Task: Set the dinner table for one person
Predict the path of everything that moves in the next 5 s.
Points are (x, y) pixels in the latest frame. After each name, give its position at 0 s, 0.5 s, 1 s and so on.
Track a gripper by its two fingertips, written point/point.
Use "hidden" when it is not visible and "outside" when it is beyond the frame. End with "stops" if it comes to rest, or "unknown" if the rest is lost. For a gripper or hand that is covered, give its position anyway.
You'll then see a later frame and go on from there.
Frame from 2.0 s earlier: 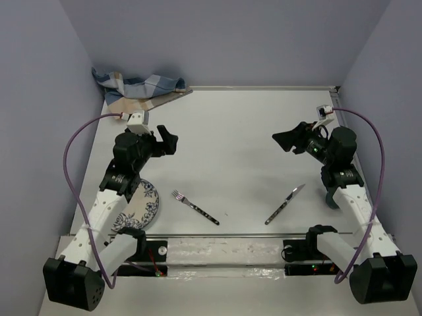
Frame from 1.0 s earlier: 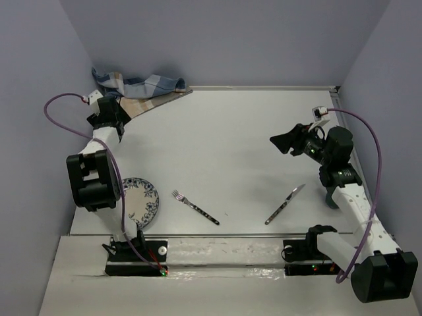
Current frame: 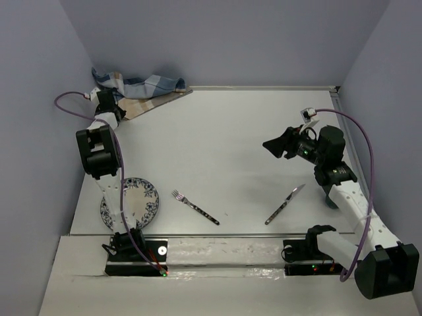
blue and beige plaid placemat: (137, 93) (147, 93) (200, 118) (208, 130) (208, 130) (208, 130) (210, 131) (213, 131) stops
robot's left gripper: (119, 116)/(120, 114) (161, 110)/(161, 110) (227, 129)/(239, 125) (199, 117)/(210, 114) (165, 158)/(180, 154) (171, 157)/(181, 153) (179, 152)/(179, 152) (163, 125)/(163, 125) (144, 137)/(155, 126) (153, 154)/(163, 146) (156, 160)/(163, 155)
robot's right gripper: (262, 143)/(270, 141) (263, 143)/(270, 141) (268, 141)/(277, 141) (268, 144)/(275, 144) (252, 145)/(264, 146) (241, 144)/(252, 145) (246, 144)/(246, 144) (270, 139)/(270, 139) (275, 145)/(277, 146) (272, 134)/(283, 137) (268, 138)/(279, 141)

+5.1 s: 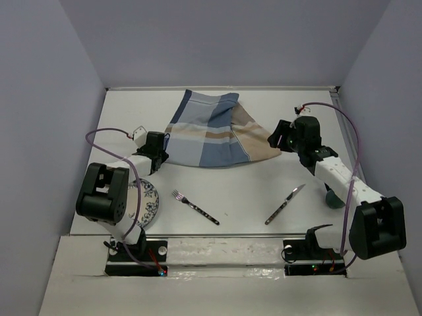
blue and beige plaid placemat: (214, 133) (214, 133) (213, 135) (213, 136) (213, 136) (213, 135) (216, 134) (232, 127) (240, 137) (223, 84) (220, 107)
robot's left gripper: (157, 159)/(162, 155) (160, 155)/(160, 155) (164, 154)/(164, 154) (165, 155)/(165, 155) (167, 152)/(167, 152) (166, 150)/(166, 150) (166, 150)/(166, 150) (162, 101)/(162, 101) (165, 89)/(165, 89) (148, 49)/(148, 49) (159, 132)/(159, 132)
robot's right gripper: (268, 139)/(279, 141) (266, 142)/(280, 145) (272, 153)/(284, 158) (276, 150)/(284, 154) (279, 149)/(281, 150) (276, 145)/(280, 146) (280, 141)/(280, 141) (315, 91)/(315, 91) (312, 78)/(312, 78) (297, 42)/(297, 42) (279, 122)/(279, 122)

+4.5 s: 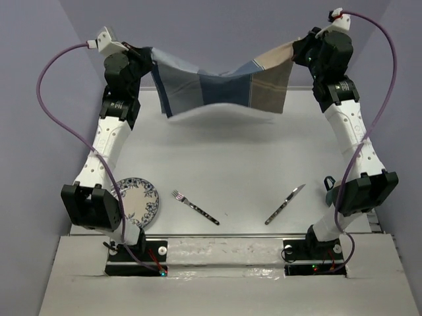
blue and beige plaid placemat: (223, 84) (220, 107) (218, 130) (218, 141) (221, 144) stops
robot's left gripper: (148, 49)/(148, 49) (159, 132)/(159, 132) (158, 159)/(158, 159) (157, 162)/(157, 162) (156, 169)/(156, 169) (150, 171)/(161, 163) (140, 138)/(154, 133) (128, 128)/(151, 129) (128, 133)/(151, 135) (130, 135)/(153, 137) (110, 140)/(135, 135)
robot's right gripper: (297, 42)/(297, 42) (279, 123)/(279, 123) (274, 162)/(274, 162) (277, 167)/(277, 167) (284, 171)/(284, 171) (282, 166)/(291, 170) (235, 159)/(244, 158) (168, 190)/(177, 187) (155, 201)/(163, 199) (150, 200)/(156, 200) (152, 196)/(152, 196)

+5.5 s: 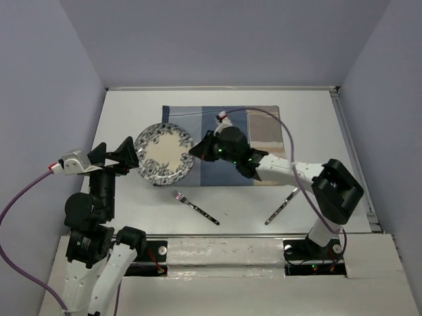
floral rimmed plate: (164, 154) (213, 135) (217, 143) (215, 146) stops
dark green mug: hidden (340, 194) hidden (340, 194) (340, 194) (340, 194) (340, 194) (340, 194) (341, 191) (326, 170) (280, 121)
robot's left gripper: (105, 141)/(130, 136) (118, 139)/(142, 136) (119, 138)/(144, 135) (121, 138)/(145, 136) (135, 141)/(158, 145) (146, 149)/(166, 161) (143, 152)/(162, 164) (142, 153)/(161, 164) (142, 152)/(162, 164) (146, 150)/(166, 160) (146, 144)/(169, 150)
robot's right gripper: (190, 150)/(190, 150) (238, 137)/(238, 137) (235, 145)/(235, 145) (231, 142)/(240, 147) (288, 129)/(302, 136) (323, 166)/(336, 177) (343, 176)/(351, 187) (337, 172)/(345, 183) (338, 181)/(339, 183) (333, 156)/(333, 156) (272, 107)/(272, 107)

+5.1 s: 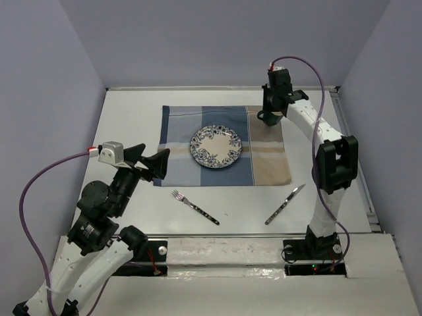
black-handled fork: (196, 207) (196, 207) (196, 207) (196, 207) (196, 207) (194, 207) (187, 178) (181, 137) (181, 145) stops
robot's left gripper: (145, 144)/(169, 148) (145, 143)/(169, 146) (146, 142)/(169, 146) (144, 142)/(167, 145) (141, 142)/(164, 144) (140, 141)/(164, 143) (133, 143)/(157, 145) (134, 145)/(158, 147) (135, 146)/(158, 148) (135, 146)/(158, 148) (135, 148)/(158, 152)
robot's right gripper: (268, 106)/(268, 106) (262, 106)/(262, 106) (256, 107)/(268, 105) (228, 122)/(244, 118) (201, 203)/(210, 195) (196, 212)/(199, 209) (174, 171)/(174, 171) (182, 144)/(182, 144) (180, 146)/(180, 146) (177, 145)/(189, 145) (254, 188)/(270, 194)

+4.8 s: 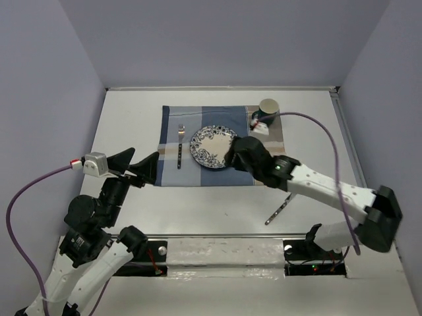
black-handled knife: (285, 204) (285, 204) (285, 204) (281, 200) (253, 148) (248, 138) (249, 143) stops
robot's left gripper: (135, 147)/(158, 151) (136, 148)/(159, 152) (136, 148)/(159, 152) (134, 148)/(157, 151) (135, 146)/(159, 148) (137, 144)/(161, 145) (138, 143)/(162, 144) stops
robot's right gripper: (226, 157)/(239, 159) (272, 206)/(288, 215) (275, 209)/(279, 213) (279, 209)/(279, 210) (253, 149)/(254, 149) (248, 142)/(249, 142) (250, 146)/(251, 146) (252, 146)/(252, 146) (249, 145)/(254, 146) (251, 133)/(256, 133) (277, 130)/(297, 124)

